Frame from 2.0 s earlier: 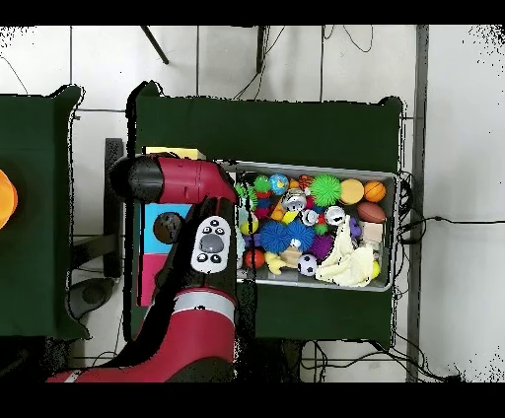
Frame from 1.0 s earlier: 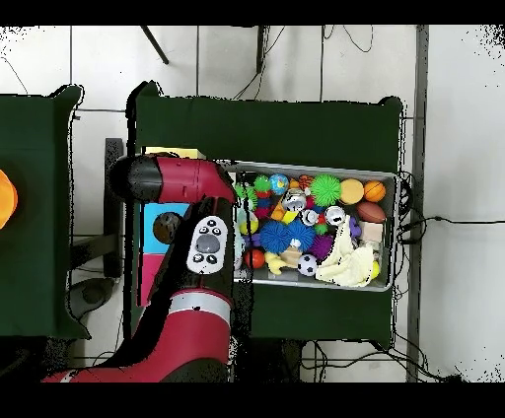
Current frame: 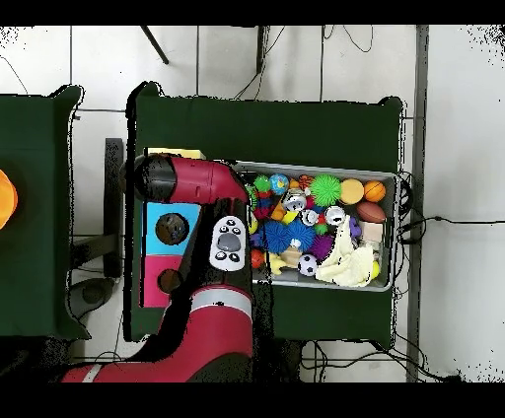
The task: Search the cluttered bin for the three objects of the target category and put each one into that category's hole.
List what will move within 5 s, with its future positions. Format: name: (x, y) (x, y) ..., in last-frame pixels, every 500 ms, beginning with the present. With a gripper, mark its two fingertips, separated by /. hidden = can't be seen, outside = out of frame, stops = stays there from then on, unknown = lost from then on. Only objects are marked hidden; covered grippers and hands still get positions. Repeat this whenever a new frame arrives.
gripper: (178, 165)/(183, 165) (174, 172)/(183, 172) (172, 175)/(183, 175) (166, 178)/(180, 178) (159, 177)/(177, 177) (154, 176)/(174, 176) (156, 177)/(175, 176) (160, 177)/(179, 176) (194, 176)/(213, 176) (211, 174)/(230, 175) (221, 173)/(240, 174)

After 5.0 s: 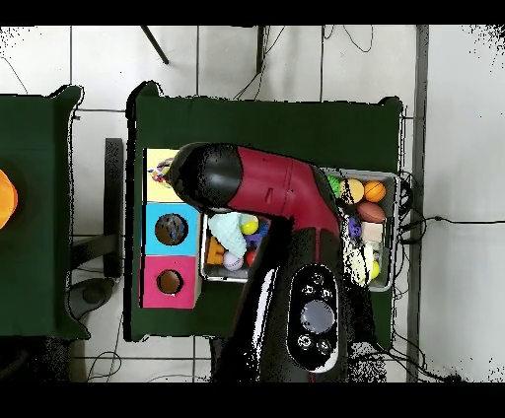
gripper: (221, 173)/(240, 174) (233, 176)/(251, 177) (236, 177)/(253, 178) (233, 181)/(249, 181) (231, 185)/(246, 185) (239, 188)/(254, 188) (241, 186)/(256, 186) (236, 190)/(251, 190) (234, 197)/(249, 197) (231, 199)/(246, 199) (217, 197)/(233, 196)

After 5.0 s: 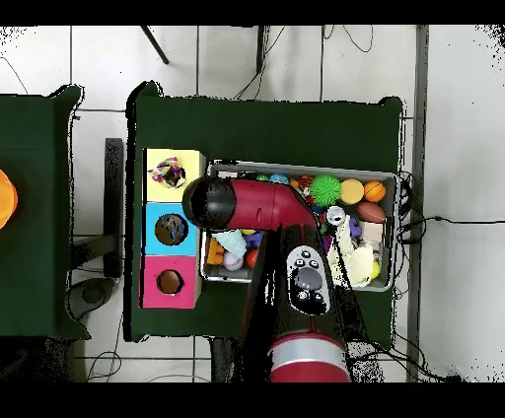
gripper: (217, 197)/(233, 196) (196, 194)/(213, 192) (189, 190)/(207, 188) (193, 193)/(210, 192) (185, 198)/(201, 196) (179, 195)/(195, 193) (178, 182)/(195, 180) (177, 173)/(194, 170) (184, 168)/(184, 168) (183, 161)/(183, 161) (172, 165)/(172, 165)

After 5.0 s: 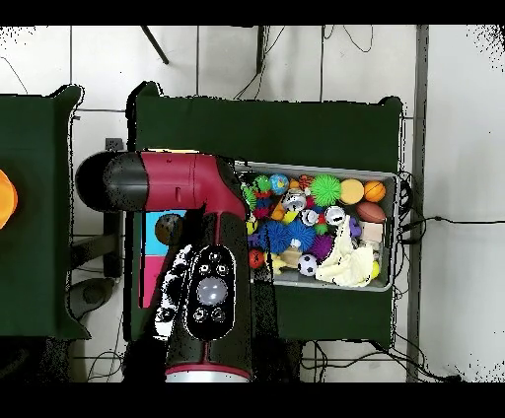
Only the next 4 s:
gripper: (175, 164)/(175, 164) (174, 171)/(174, 171) (184, 166)/(184, 166) (183, 166)/(183, 166) (183, 166)/(183, 166) (183, 165)/(183, 165) (182, 166)/(182, 166) (180, 166)/(180, 166) (171, 177)/(171, 177)

